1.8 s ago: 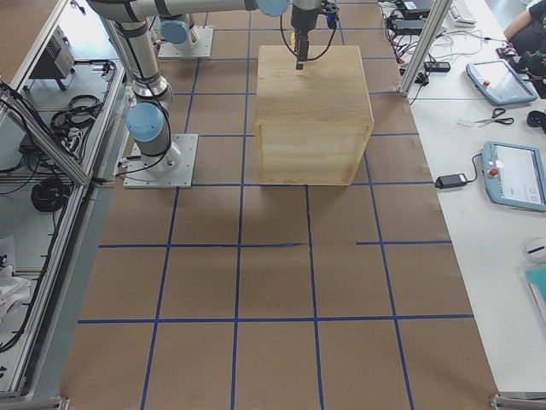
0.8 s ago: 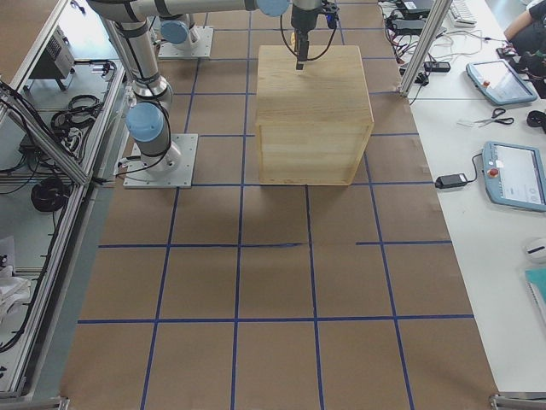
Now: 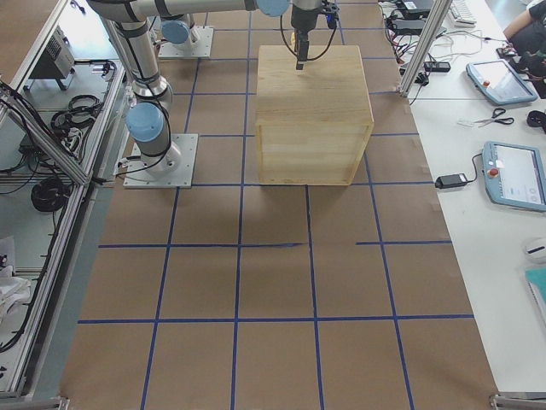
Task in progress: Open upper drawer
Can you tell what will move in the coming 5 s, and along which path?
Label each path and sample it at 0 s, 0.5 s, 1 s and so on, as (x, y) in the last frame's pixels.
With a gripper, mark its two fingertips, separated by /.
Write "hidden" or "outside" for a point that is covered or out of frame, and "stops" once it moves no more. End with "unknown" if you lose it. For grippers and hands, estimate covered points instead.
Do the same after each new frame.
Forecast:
robot's left gripper: outside outside (305, 2)/(309, 10) (306, 21)/(311, 28) (308, 38)/(313, 44) (310, 46)/(315, 52) (310, 55)/(314, 62) (310, 58)/(314, 65) (309, 60)/(312, 67) (306, 58)/(309, 66) (304, 56)/(307, 64)

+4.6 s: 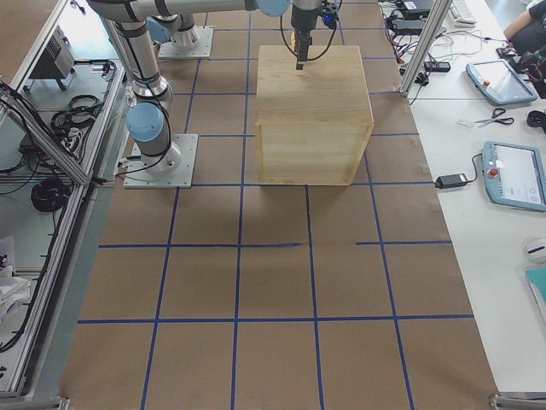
wooden drawer: hidden hidden hidden hidden (310, 73) (310, 71) (310, 69) (309, 66) (309, 63) (309, 59) (309, 56)
robot's left gripper: (305, 58)/(308, 66) (305, 55)/(307, 64) (307, 53)/(308, 62) (308, 50)/(310, 58) (309, 47)/(311, 56) (309, 44)/(311, 53) (309, 43)/(310, 52) (311, 41)/(312, 50) (312, 37)/(312, 47) (313, 34)/(314, 43) (314, 31)/(314, 40)

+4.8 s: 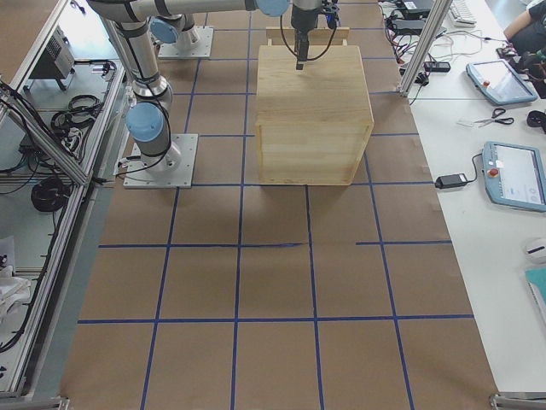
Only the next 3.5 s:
robot's left gripper: (314, 32)/(314, 41) (314, 30)/(315, 39) (315, 26)/(315, 35) (315, 23)/(315, 33) (314, 23)/(314, 32) (313, 5)/(314, 15) outside outside

